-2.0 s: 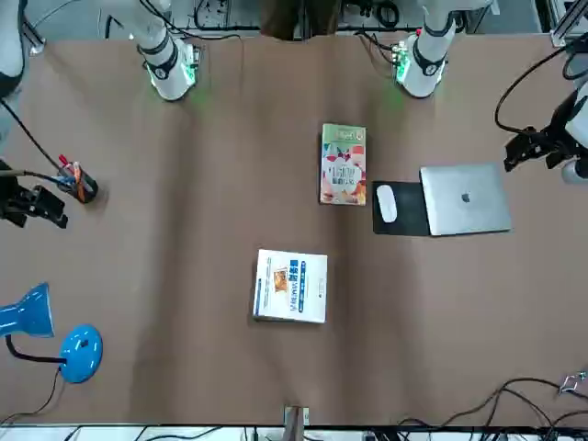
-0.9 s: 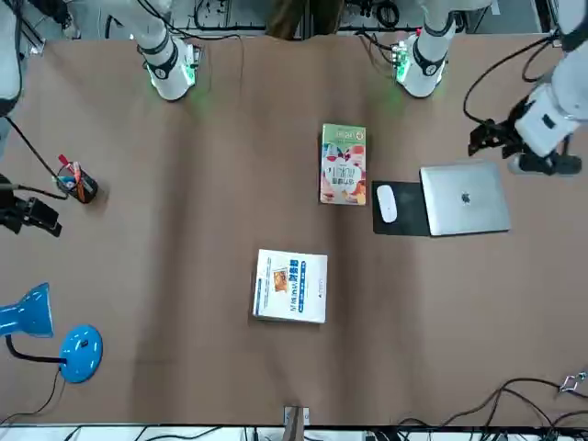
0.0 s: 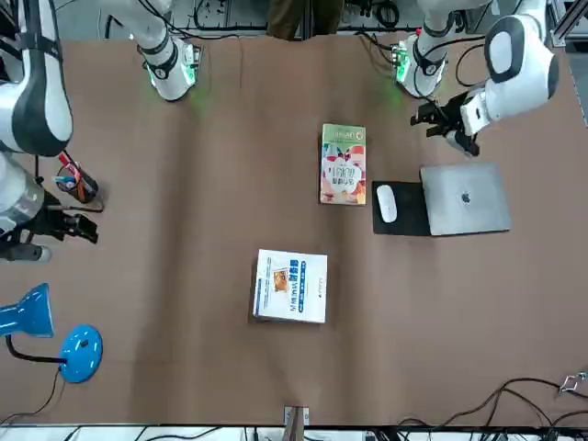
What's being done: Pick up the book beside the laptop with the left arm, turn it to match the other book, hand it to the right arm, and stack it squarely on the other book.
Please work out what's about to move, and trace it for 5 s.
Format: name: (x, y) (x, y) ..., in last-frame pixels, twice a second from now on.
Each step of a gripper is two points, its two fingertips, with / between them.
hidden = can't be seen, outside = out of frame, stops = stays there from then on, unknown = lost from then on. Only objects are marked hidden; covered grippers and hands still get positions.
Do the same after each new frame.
colorful book with green band: (344, 164) (344, 164) (344, 164) (344, 164) (343, 164) (340, 167) (337, 176) (342, 187) (356, 192) (369, 198) (354, 226)
white marker with red cap: hidden hidden hidden hidden hidden hidden hidden (344, 135) (349, 124) stops
left gripper: (96, 243)/(97, 233) (119, 242)/(120, 233) (126, 245)/(128, 237) (136, 250)/(138, 241) (142, 253)/(144, 244) (144, 254)/(145, 244) (144, 254)/(145, 245) (144, 255)/(145, 246) (147, 256)/(148, 246) (158, 254)/(159, 244) (161, 251)/(164, 241)
right gripper: (411, 125)/(415, 118) (369, 144)/(375, 137) (363, 145)/(369, 139) (357, 145)/(365, 142) (353, 146)/(361, 145) (352, 151)/(358, 151) (352, 162)/(358, 163) (360, 173)/(364, 173) (374, 177)/(378, 179) (391, 185)/(395, 187) (377, 219)/(381, 222)

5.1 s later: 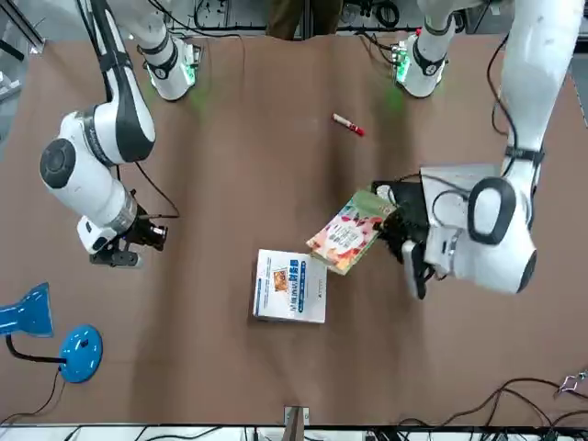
colorful book with green band: (351, 232) (324, 251) (308, 264) (302, 268) (300, 277) (298, 280) (297, 276) stops
left gripper: (162, 250)/(164, 241) (173, 252)/(176, 243) (191, 255)/(196, 247) (207, 265)/(213, 256) (216, 276)/(223, 267) (233, 281)/(241, 272) (246, 282)/(253, 275) (253, 281)/(262, 274) (280, 273)/(288, 266) (301, 271)/(307, 264) (317, 273)/(321, 267)
right gripper: (374, 226)/(378, 229) (347, 249)/(351, 253) (331, 264)/(335, 268) (324, 272)/(328, 275) (321, 284)/(325, 286) (320, 290)/(323, 292) (318, 286)/(322, 288) (319, 273)/(323, 276) (344, 270)/(348, 266) (391, 250)/(394, 242) (454, 220)/(453, 206)

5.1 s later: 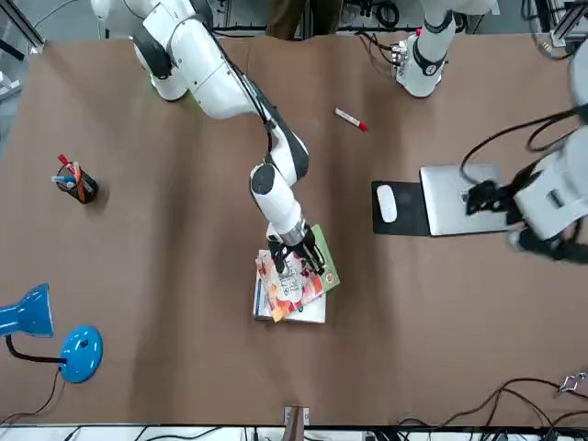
colorful book with green band: (298, 273) (296, 276) (292, 279) stops
left gripper: (320, 274)/(324, 267) (317, 284)/(322, 278) (311, 293)/(317, 289) (314, 296)/(320, 291) (313, 299)/(319, 295) (312, 303)/(318, 298) (311, 305)/(317, 300) (311, 305)/(317, 300) (312, 305)/(318, 300) (310, 306)/(317, 301) (298, 310)/(307, 304)
right gripper: (467, 214)/(465, 199) (487, 197)/(487, 186) (485, 175)/(483, 165) (484, 178)/(482, 168) (485, 180)/(483, 171) (486, 182)/(484, 173) stops

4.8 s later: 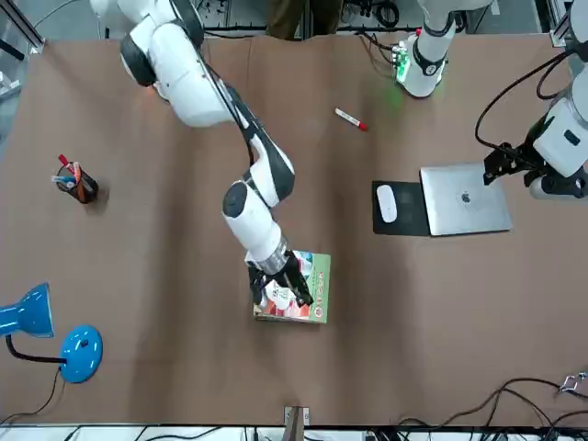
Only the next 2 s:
left gripper: (304, 307)/(313, 301) (283, 311)/(293, 304) (236, 299)/(242, 290) (161, 273)/(166, 264) (86, 247)/(91, 237)

